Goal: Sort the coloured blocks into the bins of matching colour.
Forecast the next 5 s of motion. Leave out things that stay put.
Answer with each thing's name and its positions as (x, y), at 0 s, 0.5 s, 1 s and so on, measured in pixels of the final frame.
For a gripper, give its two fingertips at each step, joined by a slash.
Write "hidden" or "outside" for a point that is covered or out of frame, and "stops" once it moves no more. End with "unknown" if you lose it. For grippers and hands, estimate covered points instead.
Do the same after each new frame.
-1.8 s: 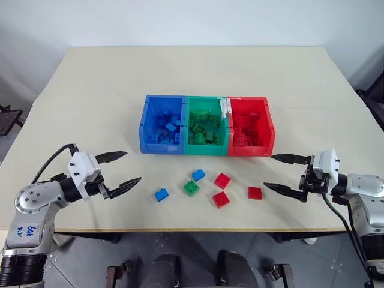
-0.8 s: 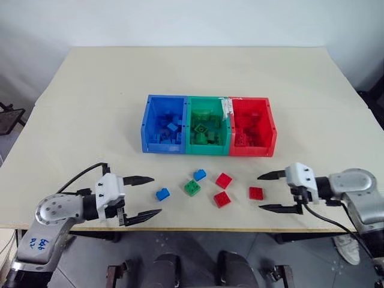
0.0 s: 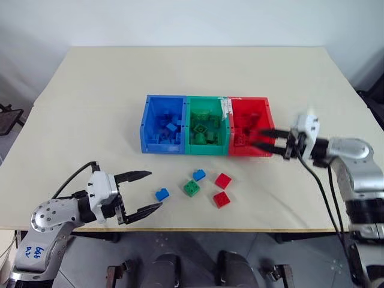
red square block: (255, 137) (252, 127) (245, 122) (245, 122) (247, 122) (245, 122) (244, 122) (239, 122) stops
red square block: (223, 181) (226, 182) (223, 181) (223, 181) (227, 177) (247, 139) (256, 127) (249, 132) stops
red square block: (221, 200) (224, 201) (221, 200) (222, 200) (223, 202) (222, 202) (221, 202) (218, 201) (218, 202) (222, 191) (235, 160)
left gripper: (152, 173)/(163, 203) (150, 169)/(160, 199) (159, 170)/(168, 199) (154, 174)/(164, 203) (146, 177)/(158, 205) (157, 162)/(170, 192) (168, 154)/(180, 184) (167, 166)/(175, 197) (146, 182)/(153, 213) (140, 182)/(149, 213) (145, 173)/(156, 203)
right gripper: (258, 132)/(251, 143) (271, 121)/(258, 142) (282, 145)/(273, 171) (254, 165)/(249, 189) (229, 167)/(224, 182) (251, 134)/(242, 143) (269, 111)/(253, 124) (278, 139)/(269, 163) (241, 175)/(248, 205) (232, 176)/(236, 197) (240, 150)/(236, 166)

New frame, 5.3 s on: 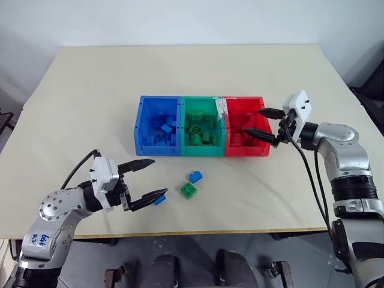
red square block: (250, 124) (251, 131) (255, 131) (257, 131) (257, 131) (256, 131) stops
small blue block: (196, 176) (196, 176) (199, 176) (201, 176) (199, 173) (189, 154) (172, 124) (161, 119) (161, 134) stops
left gripper: (155, 161)/(168, 189) (117, 168)/(133, 191) (170, 162)/(183, 185) (195, 161)/(210, 178) (198, 165)/(207, 175) (191, 149)/(198, 157) (171, 118)/(180, 124) (144, 118)/(156, 130) (117, 144)/(135, 166) (151, 163)/(160, 193) (186, 171)/(198, 193)
right gripper: (257, 111)/(243, 130) (266, 154)/(262, 182) (262, 164)/(261, 193) (259, 171)/(256, 200) (257, 172)/(254, 202) (259, 166)/(253, 196) (265, 151)/(252, 177) (266, 142)/(251, 167) (260, 141)/(249, 169) (256, 155)/(251, 184) (271, 169)/(266, 199)

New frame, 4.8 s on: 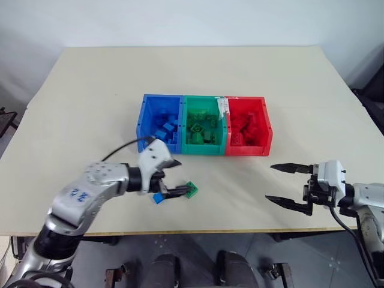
red square block: (239, 123) (244, 124) (243, 124) (247, 125) (243, 123) (242, 123) (242, 124) (242, 124) (242, 123) (240, 123) (238, 122)
red square block: (251, 135) (256, 136) (254, 136) (258, 137) (254, 136) (253, 135) (254, 136) (254, 136) (253, 135) (252, 135) (250, 134)
red square block: (252, 130) (257, 131) (256, 131) (260, 132) (255, 131) (255, 131) (255, 131) (255, 131) (254, 130) (253, 130) (251, 130)
green square block: (190, 190) (193, 188) (196, 169) (207, 114) (208, 119) (209, 121) (209, 121) (209, 121) (208, 121) (207, 121) (205, 121)
small blue block: (160, 197) hidden (162, 195) (164, 195) (162, 195) (161, 196) (161, 196) (161, 192) (161, 147) (158, 122) (154, 125)
left gripper: (182, 164)/(194, 189) (193, 181)/(204, 199) (193, 163)/(202, 174) (195, 113)/(205, 125) (145, 145)/(158, 165) (131, 171)/(141, 197) (152, 182)/(160, 205) (163, 184)/(169, 197) (161, 142)/(168, 149) (154, 117)/(168, 133) (139, 130)/(155, 154)
right gripper: (270, 166)/(265, 196) (274, 173)/(267, 203) (271, 160)/(259, 188) (280, 147)/(261, 169) (256, 159)/(249, 187) (245, 168)/(244, 199) (248, 176)/(249, 207) (251, 172)/(248, 202) (255, 153)/(243, 180) (257, 144)/(241, 170) (257, 148)/(243, 174)

